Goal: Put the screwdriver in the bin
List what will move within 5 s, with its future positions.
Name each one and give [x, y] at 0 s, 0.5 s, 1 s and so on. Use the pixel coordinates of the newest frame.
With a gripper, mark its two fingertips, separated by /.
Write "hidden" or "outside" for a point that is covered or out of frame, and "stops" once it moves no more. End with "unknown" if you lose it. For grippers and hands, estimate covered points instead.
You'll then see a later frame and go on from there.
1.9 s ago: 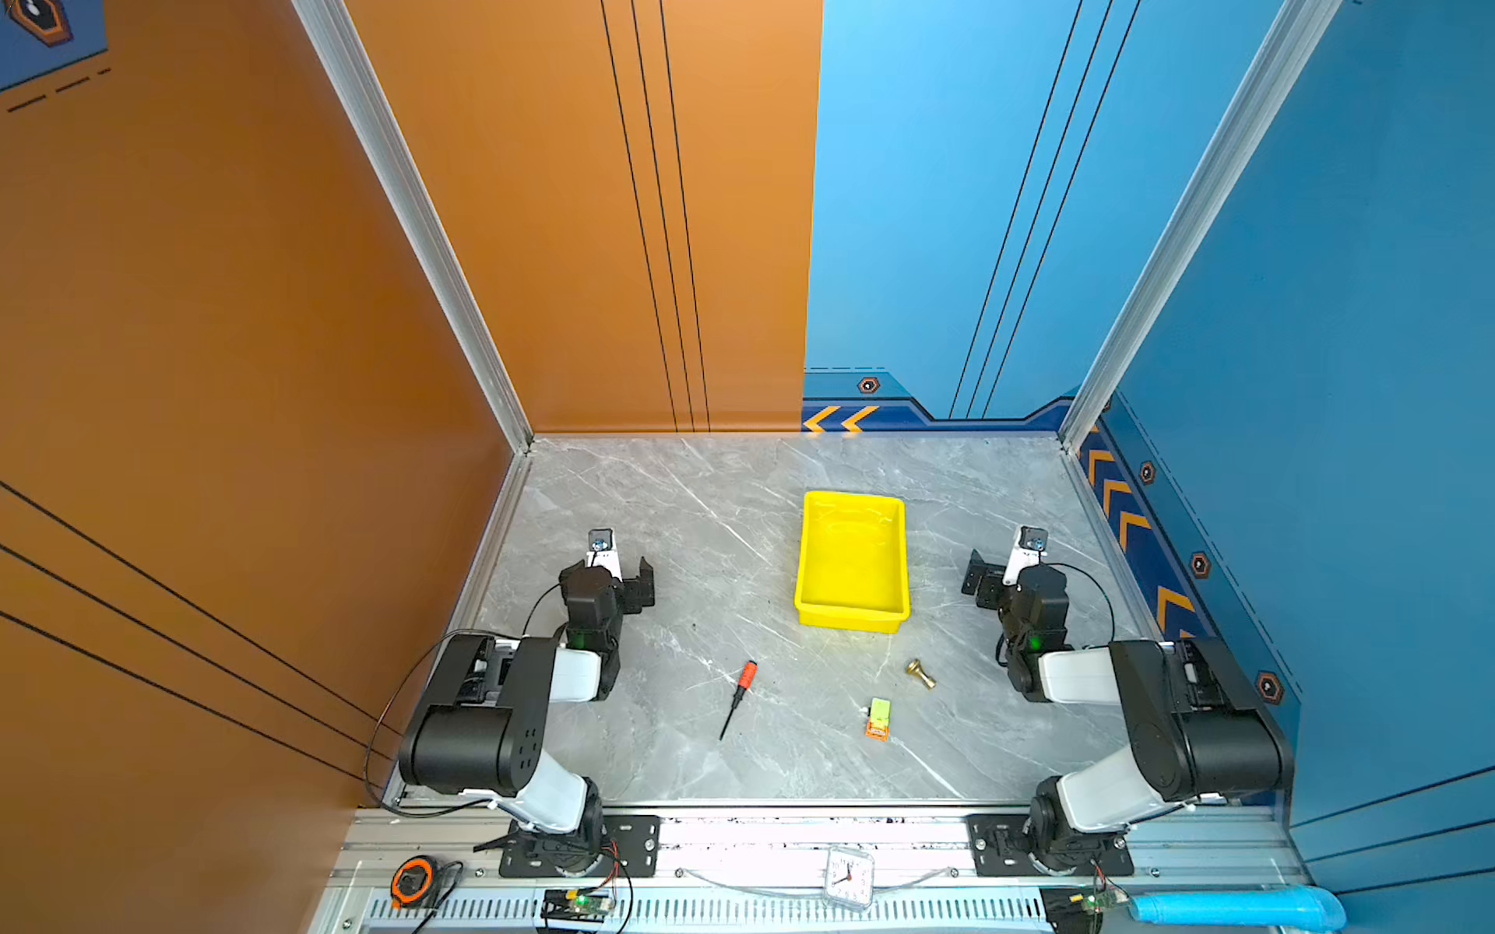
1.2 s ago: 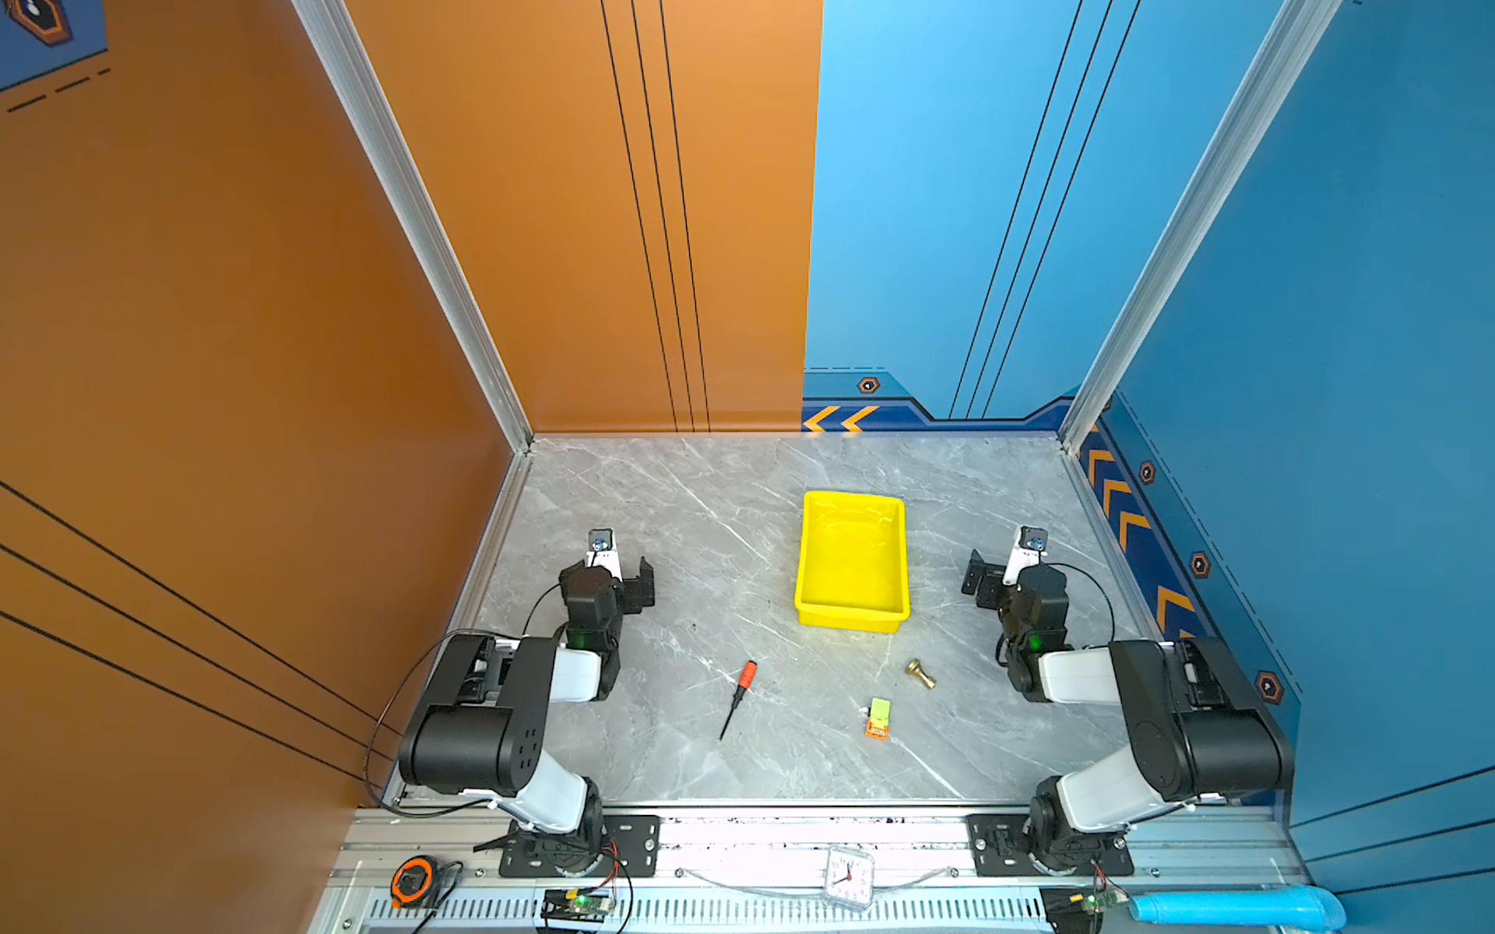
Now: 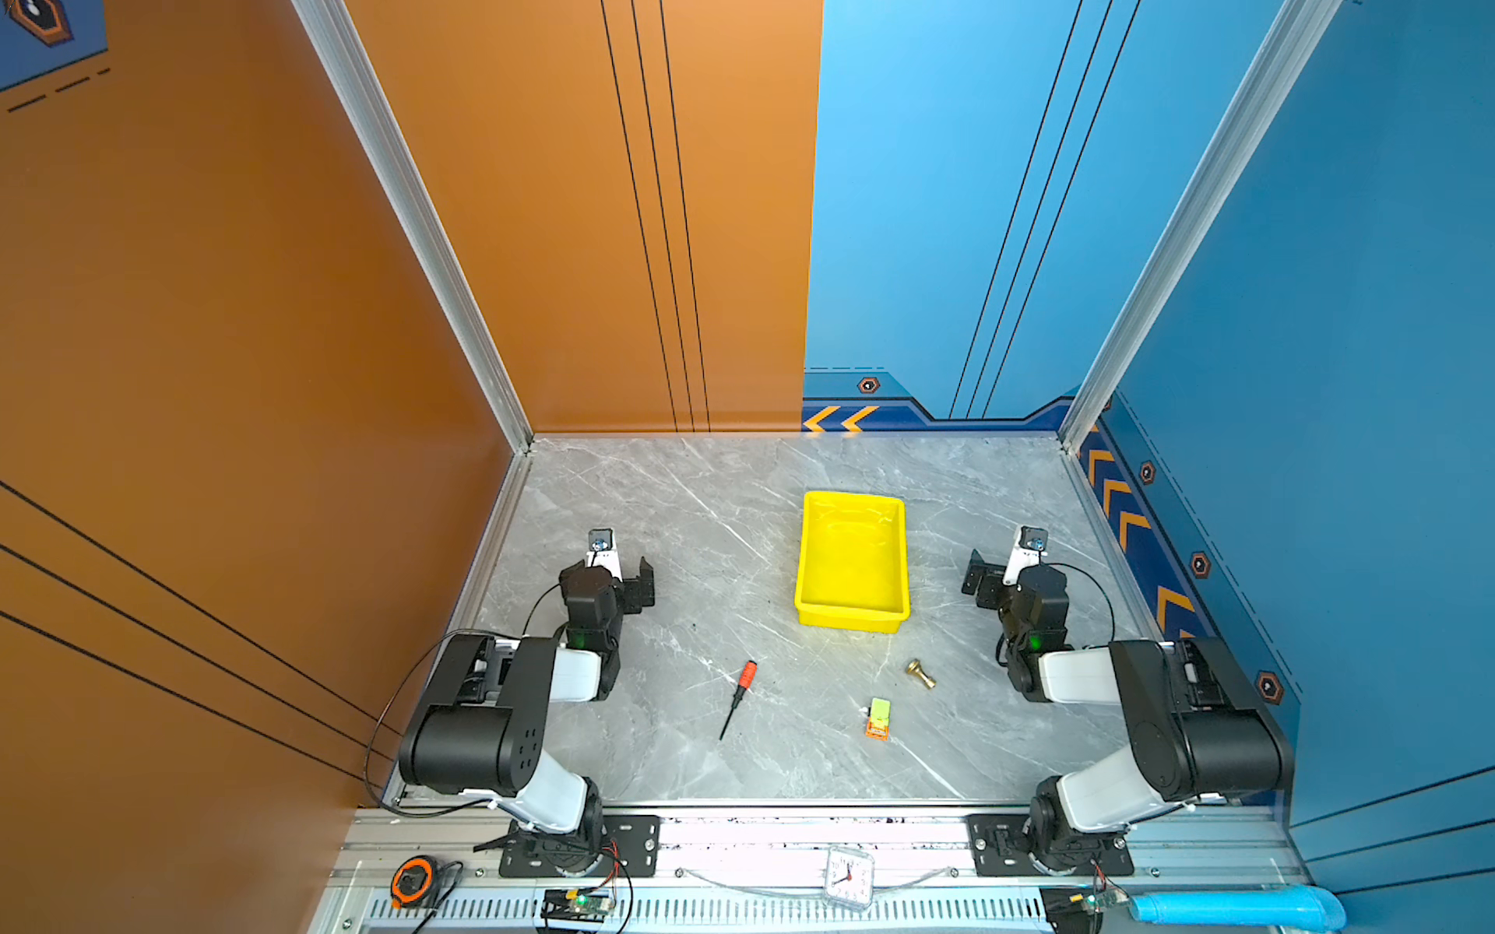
robot's left gripper: [585, 563]/[641, 561] [585, 563]/[641, 561] [571, 559]/[629, 553] [566, 562]/[625, 548] [588, 576]/[646, 559] [644, 608]/[706, 607] [658, 629]/[718, 630] [691, 654]/[748, 665] [719, 670]/[760, 682] [733, 677]/[756, 684] [742, 679]/[752, 682]
robot's right gripper: [975, 553]/[1033, 562] [975, 553]/[1034, 562] [978, 547]/[1039, 556] [953, 541]/[1018, 545] [936, 547]/[1000, 557] [881, 576]/[942, 572] [845, 654]/[891, 608] [824, 675]/[863, 625] [816, 684]/[854, 634] [831, 680]/[872, 631] [838, 676]/[880, 628]

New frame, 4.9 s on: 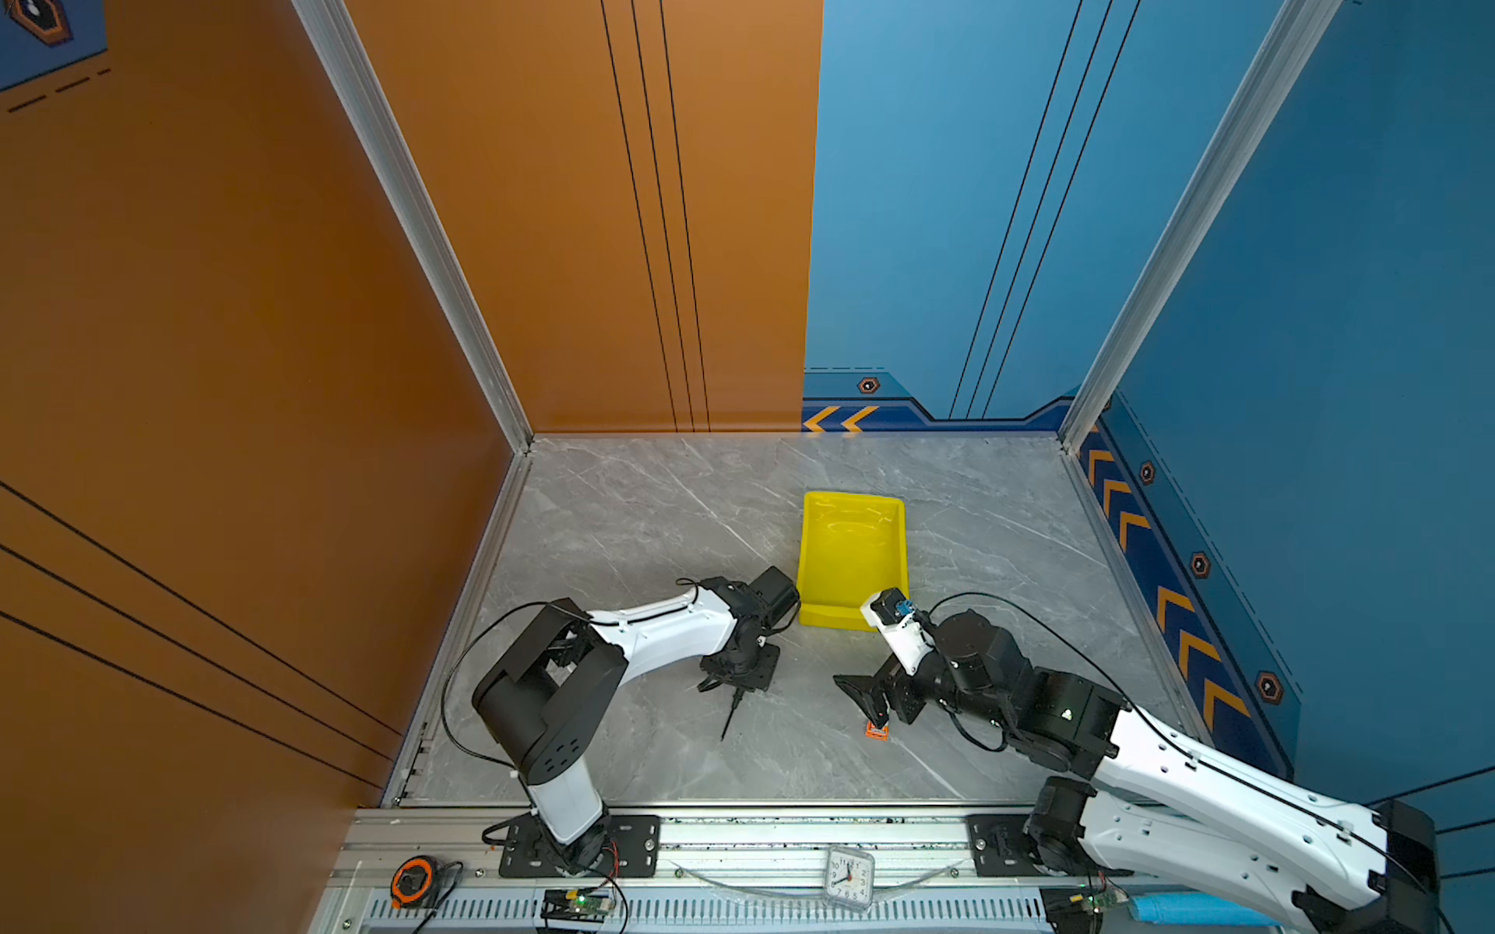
red-handled screwdriver: [740, 691] [755, 654] [814, 584] [853, 544] [854, 550] [848, 558] stops
robot's left gripper: [741, 679]/[752, 683] [754, 640]/[765, 643] [818, 535]/[829, 537] [856, 531]/[866, 531] [851, 536]/[861, 536] [845, 545]/[855, 545] [842, 552]/[852, 552] [836, 551]/[856, 551] [837, 535]/[873, 537] [812, 532]/[873, 538] [708, 565]/[771, 572]
robot's right gripper: [836, 679]/[878, 630] [856, 668]/[900, 622] [879, 639]/[931, 603] [912, 607]/[970, 589] [913, 607]/[972, 590] [917, 605]/[975, 588] [908, 612]/[963, 592] [910, 611]/[965, 590] [919, 605]/[976, 585] [933, 598]/[993, 583] [937, 593]/[998, 586]

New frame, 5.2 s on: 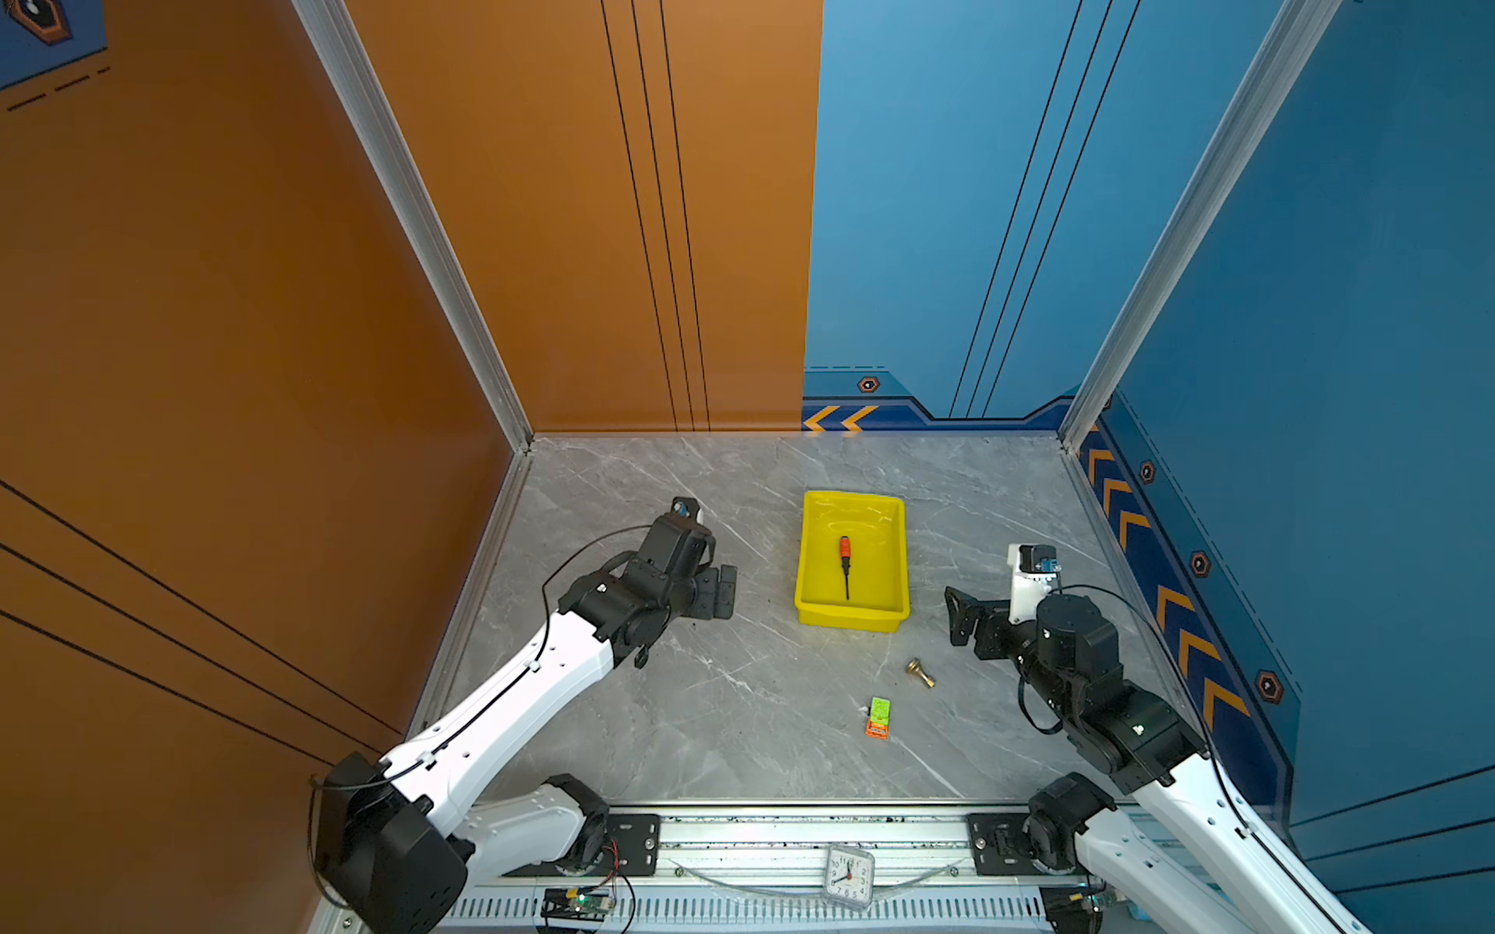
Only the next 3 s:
robot's left gripper: [665, 575]/[728, 582] [578, 600]/[642, 598] [557, 616]/[620, 613] [564, 598]/[624, 592] [570, 572]/[628, 566] [579, 568]/[636, 564] [579, 562]/[636, 557]
robot's right gripper: [947, 592]/[1011, 589] [961, 588]/[1027, 593] [988, 587]/[1052, 597] [985, 583]/[1047, 594] [986, 556]/[1046, 568] stops

